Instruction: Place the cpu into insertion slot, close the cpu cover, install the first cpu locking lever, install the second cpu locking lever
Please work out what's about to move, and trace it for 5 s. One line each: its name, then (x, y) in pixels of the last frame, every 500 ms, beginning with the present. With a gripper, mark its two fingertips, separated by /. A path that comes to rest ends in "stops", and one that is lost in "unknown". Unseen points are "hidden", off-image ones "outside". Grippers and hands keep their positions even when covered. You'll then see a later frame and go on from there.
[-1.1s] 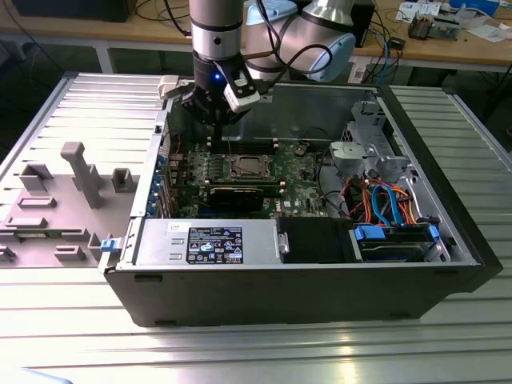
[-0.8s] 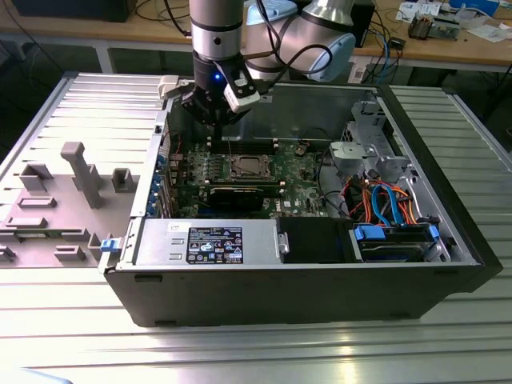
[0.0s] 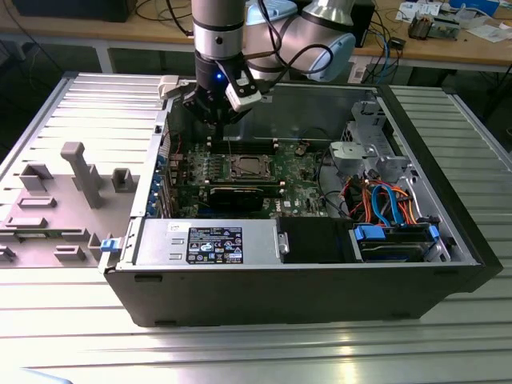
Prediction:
metal CPU locking lever: (229, 144) (229, 144) (230, 144) (230, 143) (230, 143) (233, 143) (237, 144) (240, 144) (242, 145) (244, 146) (246, 147)
gripper: (220, 138)/(220, 138) (221, 135)/(221, 135) (226, 136)/(225, 136) (226, 136)/(226, 136) (226, 136)/(226, 136) (229, 136)/(228, 136) (231, 136)/(231, 136) stops

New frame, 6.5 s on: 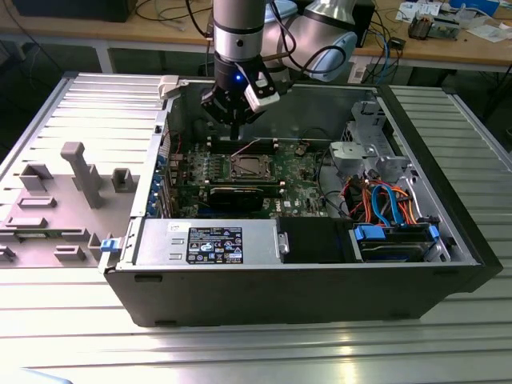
gripper: (235, 138)/(234, 138) (235, 138)/(234, 138) (235, 138)/(234, 138) (235, 138)/(234, 138) (235, 138)/(234, 138) (236, 138)/(235, 138) (239, 138)/(238, 138) (241, 138)/(240, 138) (243, 139)/(243, 139) (244, 141)/(244, 141) (246, 142)/(246, 142)

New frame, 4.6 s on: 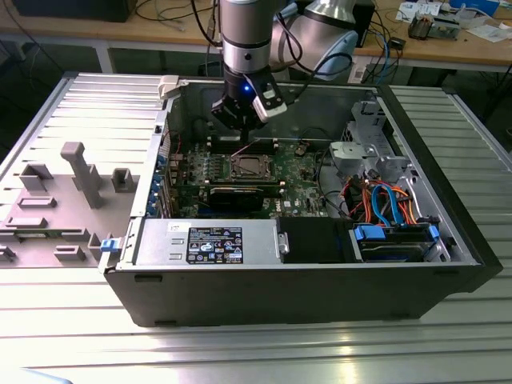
gripper: (245, 142)/(244, 142) (247, 143)/(247, 143) (249, 143)/(248, 143) (250, 144)/(250, 144) (251, 145)/(251, 145) (252, 145)/(252, 145) (253, 146)/(253, 146) (255, 147)/(254, 147) (256, 148)/(256, 148) stops

